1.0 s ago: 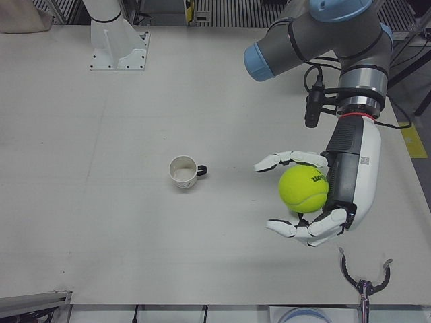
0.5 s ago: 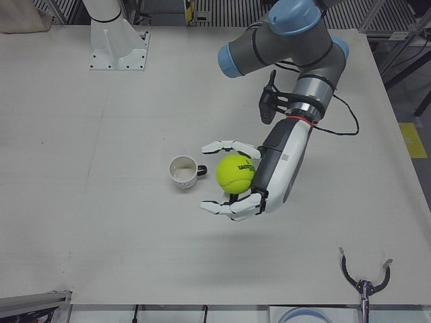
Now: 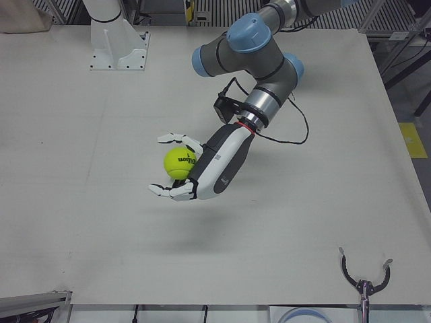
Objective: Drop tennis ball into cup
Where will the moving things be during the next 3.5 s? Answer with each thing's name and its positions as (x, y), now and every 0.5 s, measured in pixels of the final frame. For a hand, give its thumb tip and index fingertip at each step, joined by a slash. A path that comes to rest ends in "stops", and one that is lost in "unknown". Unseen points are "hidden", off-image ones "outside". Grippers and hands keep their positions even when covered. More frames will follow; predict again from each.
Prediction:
yellow tennis ball: (181, 164) (173, 155) (166, 148) (172, 158) (178, 167) (183, 175) stops
robot hand: (158, 141)/(149, 186) (154, 132)/(143, 186) (150, 123)/(139, 186) (153, 122)/(146, 192) (156, 121)/(154, 199) (167, 126)/(175, 212) (211, 155)/(246, 248) (242, 176)/(297, 275)

